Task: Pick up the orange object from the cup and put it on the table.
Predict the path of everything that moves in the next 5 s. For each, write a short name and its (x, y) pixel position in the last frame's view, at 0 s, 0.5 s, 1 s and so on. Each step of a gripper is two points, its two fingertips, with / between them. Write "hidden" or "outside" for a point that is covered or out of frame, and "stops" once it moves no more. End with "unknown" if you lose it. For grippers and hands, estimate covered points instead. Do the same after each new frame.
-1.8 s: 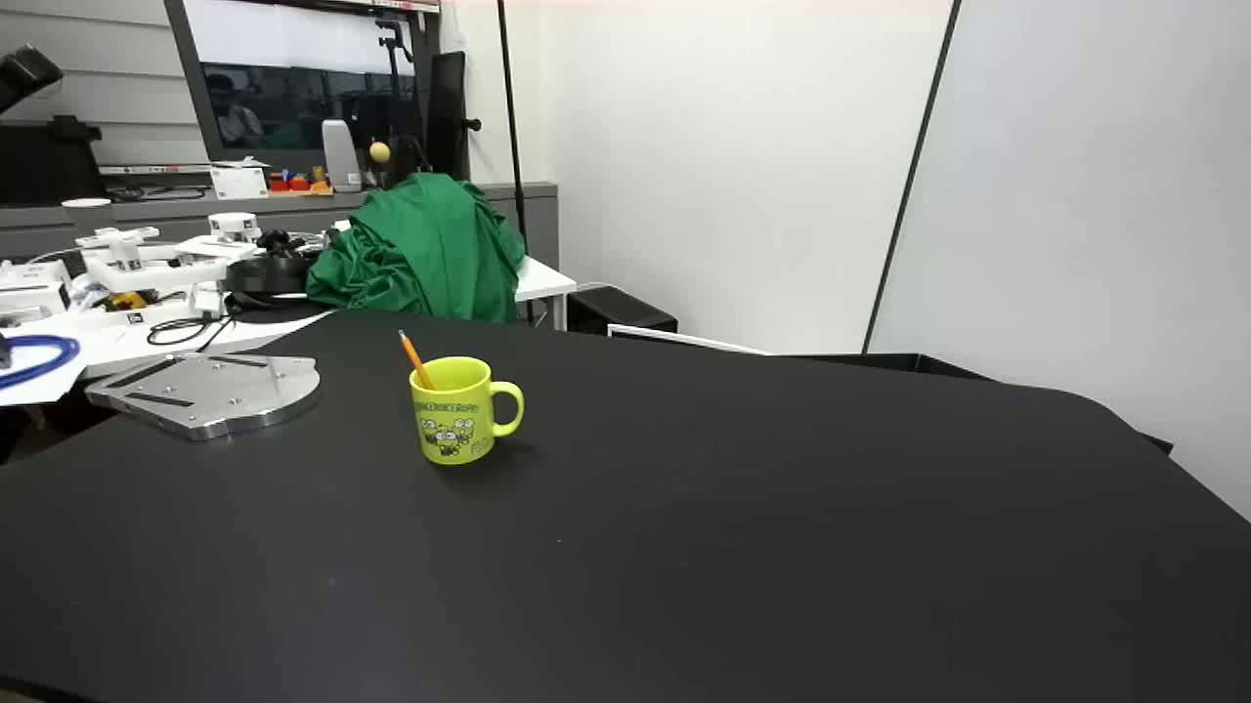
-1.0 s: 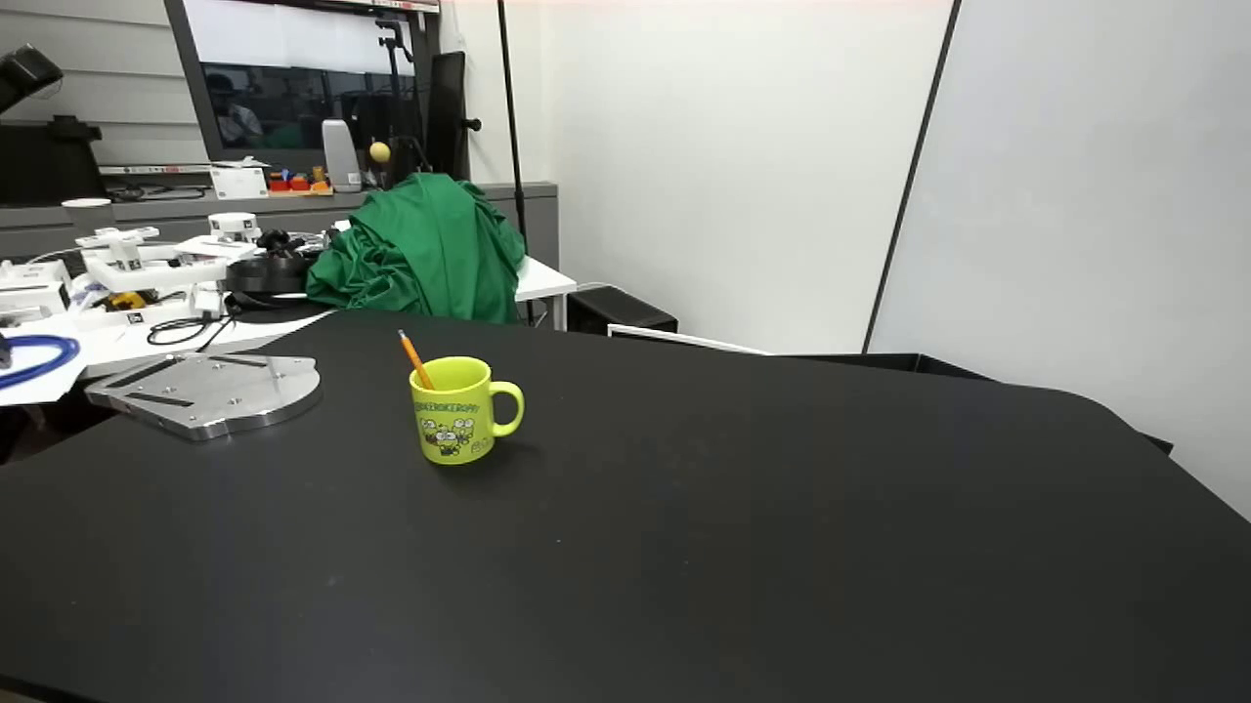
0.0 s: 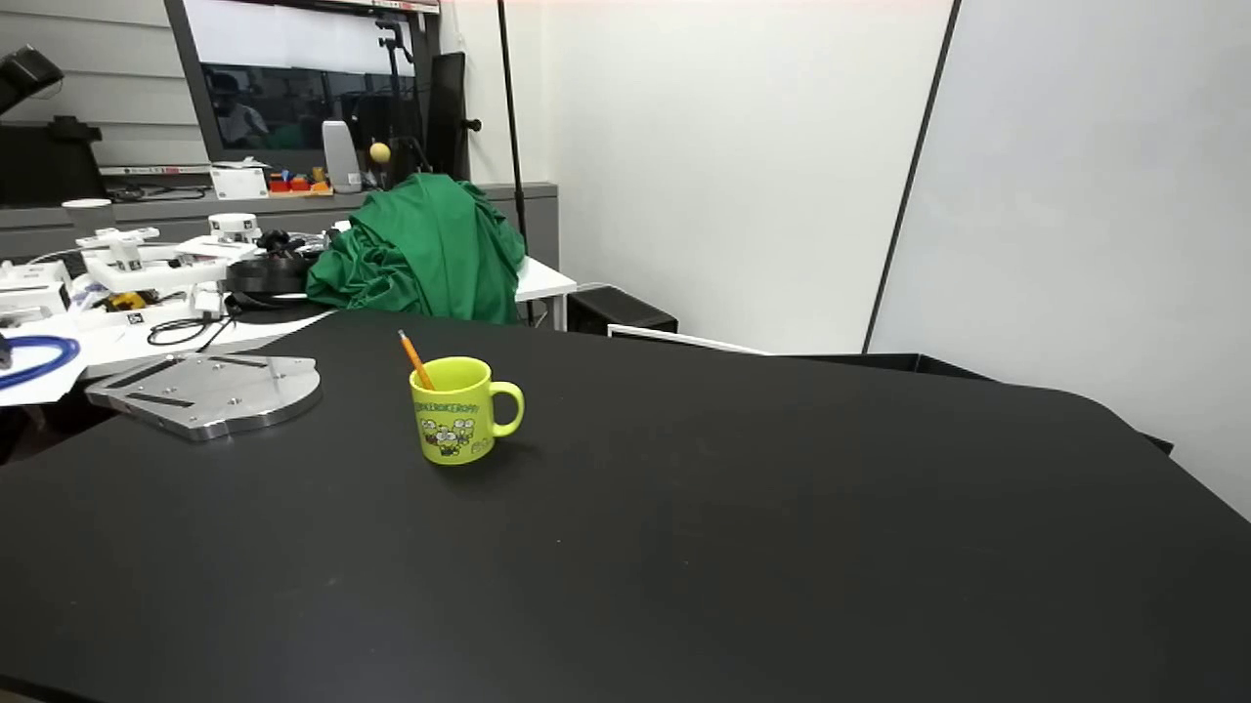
gripper: outside outside outside/(396, 13) (581, 17)/(474, 33) (505, 75)/(419, 82) (435, 129)/(351, 134) (437, 129)/(353, 134) (444, 144)/(363, 152) (446, 205)/(368, 213) (436, 259)/(359, 270) (429, 287)/(354, 303)

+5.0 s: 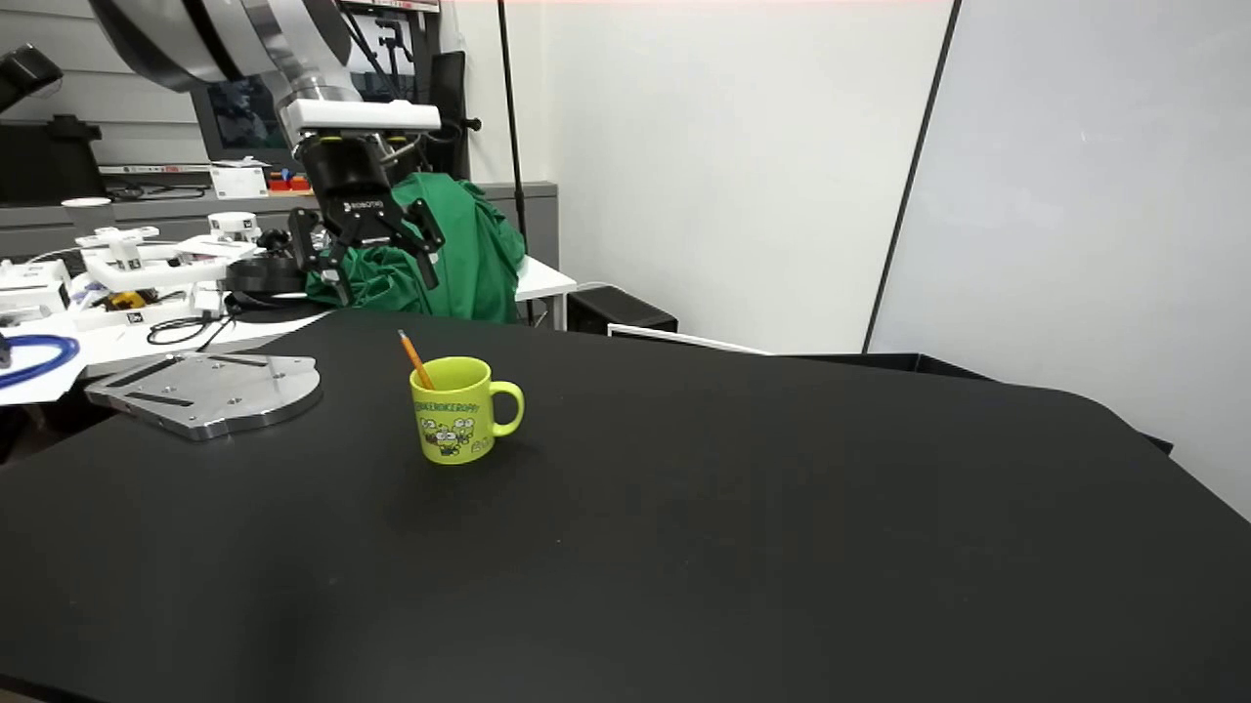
gripper: (429, 287)/(354, 303) (436, 303)/(361, 320) (445, 315)/(368, 334) (445, 325)/(367, 346) (445, 334)/(368, 355) (439, 347)/(395, 361) (422, 359)/(420, 360) (424, 354)/(420, 355) (442, 337)/(399, 351) (440, 336)/(390, 352) (422, 346)/(413, 349)

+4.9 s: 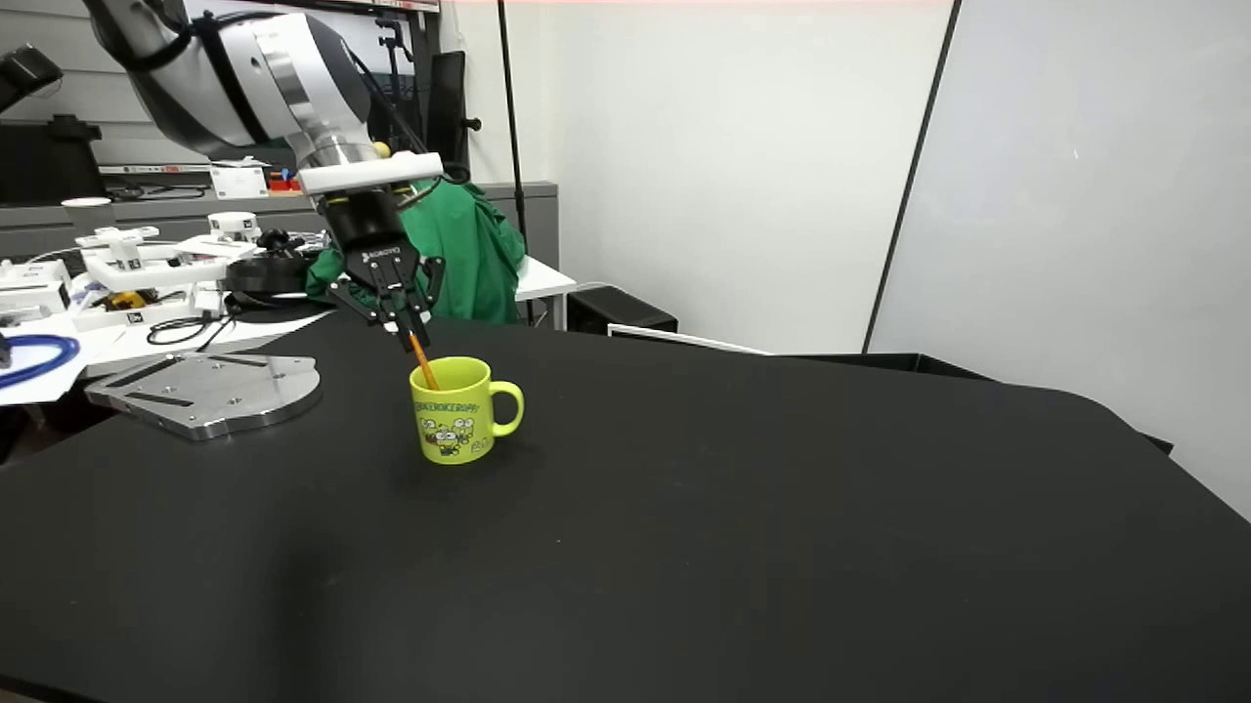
orange hex key: (436, 391) (433, 357) (430, 323) (431, 290) (444, 266) (490, 296) (523, 361) (520, 439) (518, 495) (517, 532) (516, 568)
gripper: (425, 345)/(411, 350) (421, 344)/(414, 346) (420, 294)/(412, 296) (412, 237)/(404, 238) (426, 211)/(418, 212) (485, 235)/(476, 235) (525, 294)/(516, 293) (529, 368)/(519, 367) (533, 418)/(523, 417) (534, 462)/(524, 461) (533, 485)/(523, 484)

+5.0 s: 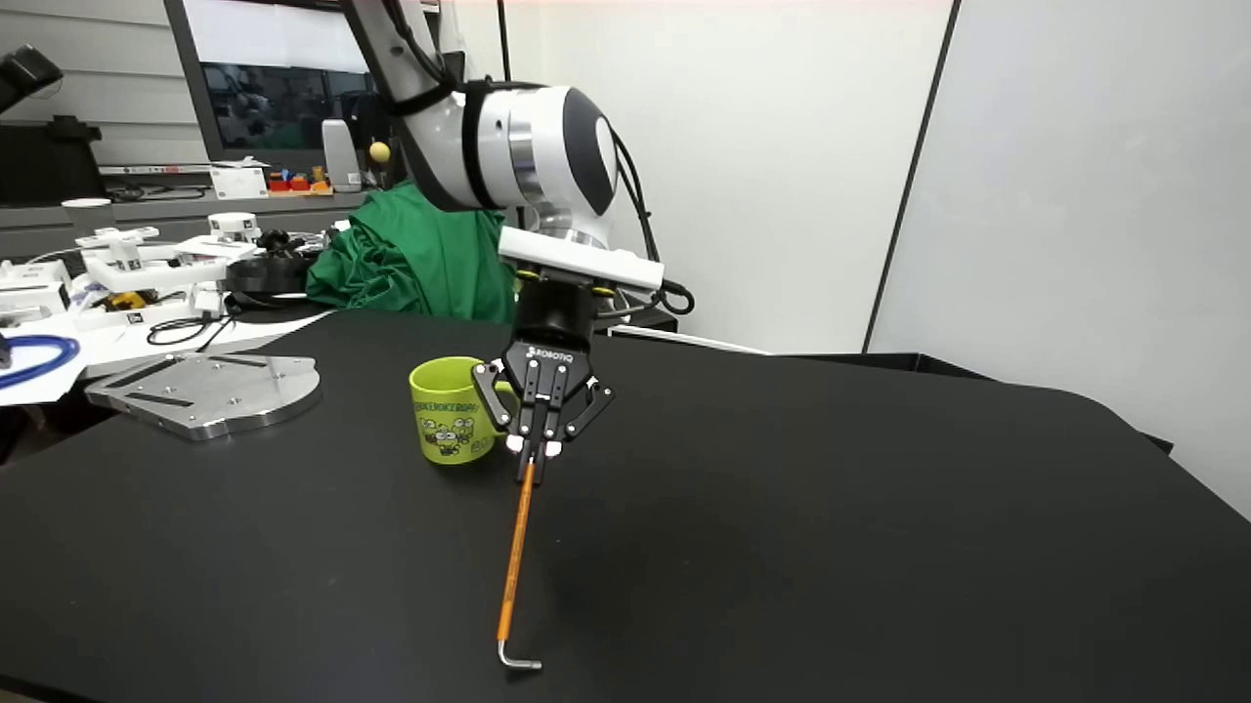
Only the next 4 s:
orange hex key: (516, 568) (533, 578) (549, 588) (555, 571) (559, 553) (569, 540) stops
gripper: (533, 485)/(523, 484) (538, 502)/(528, 501) (548, 509)/(539, 509) (550, 508)/(541, 509) (554, 498)/(546, 499) (572, 484)/(561, 486) (595, 476)/(542, 484) (561, 371)/(481, 376) (509, 268)/(423, 269)

